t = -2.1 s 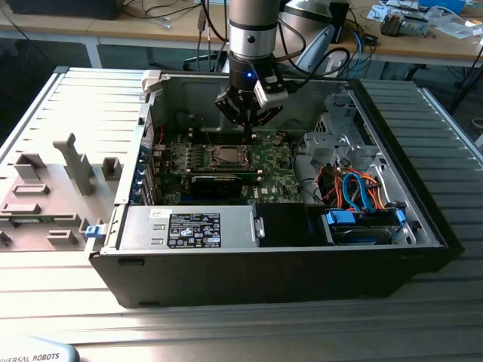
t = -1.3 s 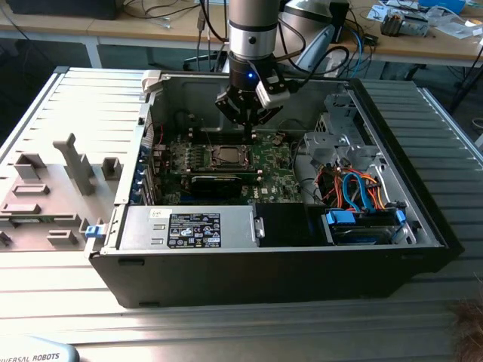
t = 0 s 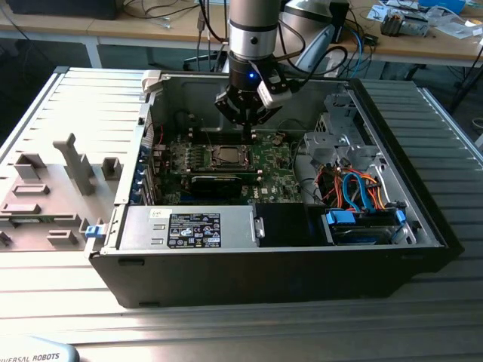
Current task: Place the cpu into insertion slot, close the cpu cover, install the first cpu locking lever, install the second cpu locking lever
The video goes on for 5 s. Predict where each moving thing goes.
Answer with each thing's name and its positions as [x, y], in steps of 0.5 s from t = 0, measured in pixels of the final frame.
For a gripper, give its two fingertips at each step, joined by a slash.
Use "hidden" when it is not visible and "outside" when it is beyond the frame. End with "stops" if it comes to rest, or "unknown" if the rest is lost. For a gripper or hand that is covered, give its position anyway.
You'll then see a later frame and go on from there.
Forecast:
gripper: [247, 139]/[246, 139] [245, 139]/[245, 139] [245, 139]/[245, 139] [245, 139]/[245, 139] [245, 138]/[245, 138] [244, 138]/[243, 138] [242, 138]/[241, 138] [240, 138]/[240, 138] [238, 138]/[238, 138] [236, 138]/[236, 138] [235, 138]/[234, 138]

